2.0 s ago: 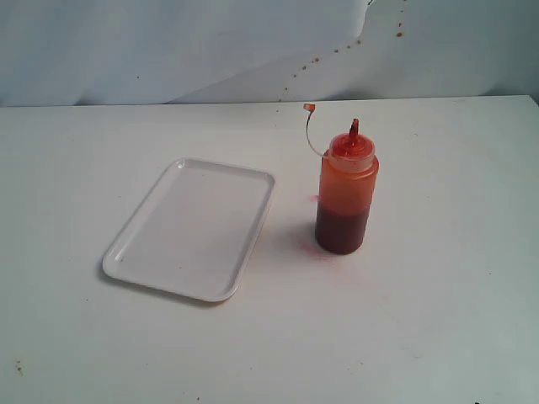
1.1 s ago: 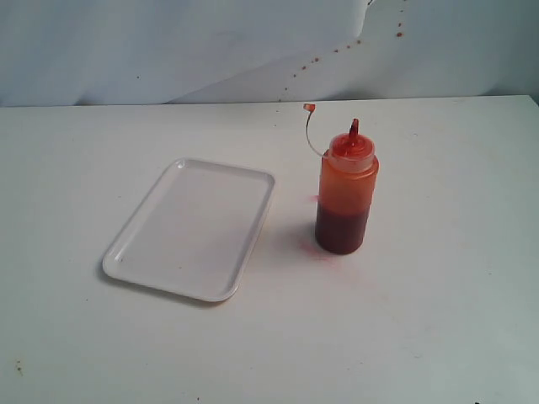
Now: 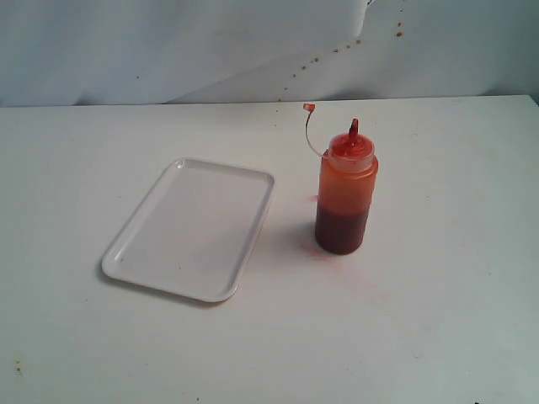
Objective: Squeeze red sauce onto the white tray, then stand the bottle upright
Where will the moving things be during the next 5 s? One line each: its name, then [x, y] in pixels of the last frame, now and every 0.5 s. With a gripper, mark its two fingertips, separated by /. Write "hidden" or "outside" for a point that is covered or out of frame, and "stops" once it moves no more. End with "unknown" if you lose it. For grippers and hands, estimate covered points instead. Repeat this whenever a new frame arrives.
robot's left gripper: outside outside [141, 162]/[141, 162] [245, 196]/[245, 196] [276, 188]/[276, 188] [263, 161]/[291, 211] [280, 174]/[307, 232] [295, 185]/[325, 237] [302, 195]/[331, 247] [302, 205]/[330, 257] [297, 207]/[318, 262]

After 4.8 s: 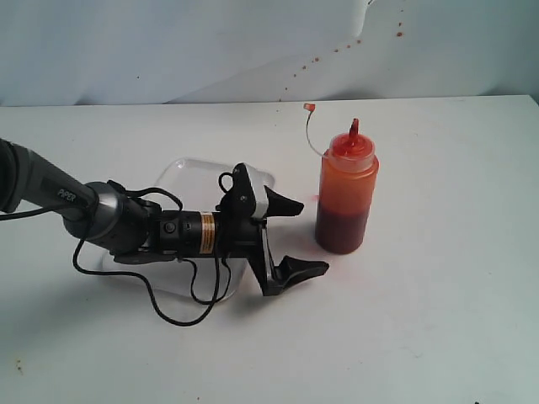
red sauce squeeze bottle: [346, 194] [346, 194] [346, 194] [346, 194] [346, 194] [346, 194] [346, 194] [347, 193] [348, 192] [348, 189] [322, 161]
robot's left gripper: [304, 211]/[328, 267] [289, 190]/[312, 242] [293, 199]/[315, 249] [309, 198]/[329, 253] [321, 194]/[339, 246] [341, 194]/[359, 246] [342, 196]/[359, 248] [350, 198]/[367, 251] [355, 194]/[377, 245] [361, 198]/[378, 232] [318, 182]/[322, 219]

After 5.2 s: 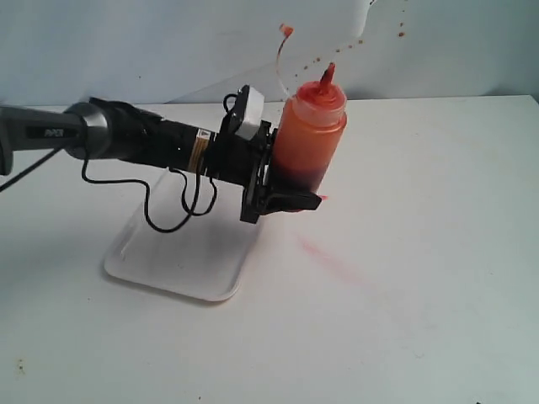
red sauce squeeze bottle: [306, 144] [226, 83] [182, 96] [138, 108] [93, 120] [116, 123] [116, 126] [112, 134] [116, 139] [121, 141] [122, 142]
robot's left gripper: [320, 165]/[321, 203] [249, 120]/[254, 148] [155, 112]/[164, 132] [120, 108]/[139, 144] [74, 115]/[90, 160] [101, 97]/[102, 146] [80, 90]/[77, 138] [83, 90]/[71, 136] [109, 90]/[85, 131] [103, 88]/[76, 128] [103, 89]/[75, 127]
robot's right gripper: outside outside outside outside outside outside [400, 108]/[400, 108] [271, 139]/[271, 139] [217, 165]/[278, 122] [161, 185]/[219, 130] [119, 175]/[177, 127]

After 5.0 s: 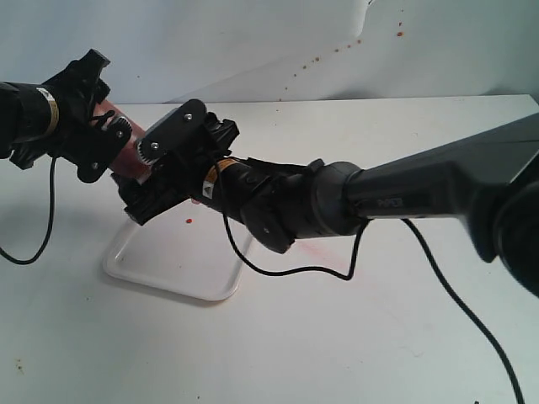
robot's right gripper: [119, 175]/[177, 127] [104, 188]/[160, 138] [99, 178]/[156, 128] [109, 170]/[154, 129] [107, 177]/[156, 122] [111, 173]/[162, 119] [101, 162]/[151, 111] [110, 159]/[145, 126] [111, 159]/[146, 125] [104, 171]/[154, 118] [113, 162]/[146, 130]

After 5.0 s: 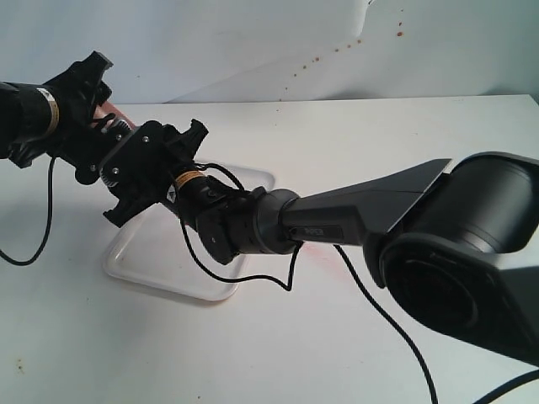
red sauce squeeze bottle: [122, 144] [120, 141] [119, 140] [123, 140] [137, 144] [154, 162] [162, 174] [179, 168] [189, 147] [195, 120] [202, 139]
robot's left gripper: [105, 90]/[76, 127] [102, 88]/[73, 126] [101, 88]/[73, 126] [102, 89]/[76, 128] [102, 91]/[87, 136] [126, 137]/[123, 185] [125, 147]/[122, 195] [152, 153]/[164, 201] [182, 149]/[205, 200] [198, 126]/[226, 174] [211, 153]/[234, 196]
robot's right gripper: [113, 162]/[146, 130] [105, 173]/[155, 122] [106, 187]/[159, 135] [155, 173]/[210, 128] [219, 190]/[277, 146] [281, 183]/[354, 134] [299, 200]/[372, 148] [296, 180]/[369, 131] [351, 208]/[365, 199] [382, 179]/[387, 177] [363, 169]/[368, 166]

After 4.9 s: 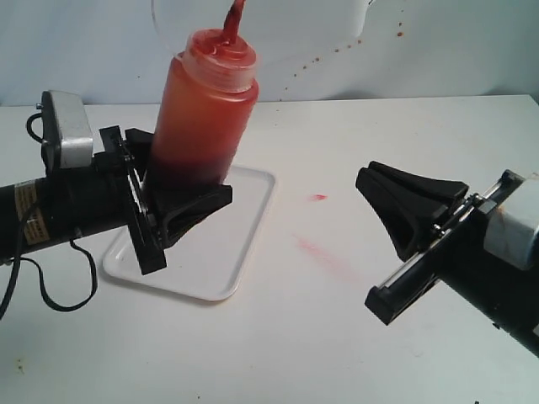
red sauce squeeze bottle: [199, 130] [213, 173] [245, 192] [246, 189] [246, 188] [246, 188] [247, 191] [250, 195] [249, 193] [248, 190] [249, 197]
robot's left gripper: [208, 145]/[232, 189] [218, 190]/[239, 227] [250, 211]/[268, 254] stops
robot's right gripper: [363, 172]/[367, 169] [364, 168]/[368, 165] [321, 212]/[362, 173] [306, 228]/[380, 170] [295, 212]/[369, 169] [265, 223]/[332, 180] [201, 197]/[264, 152] [206, 194]/[250, 162] [205, 188]/[248, 157] stops

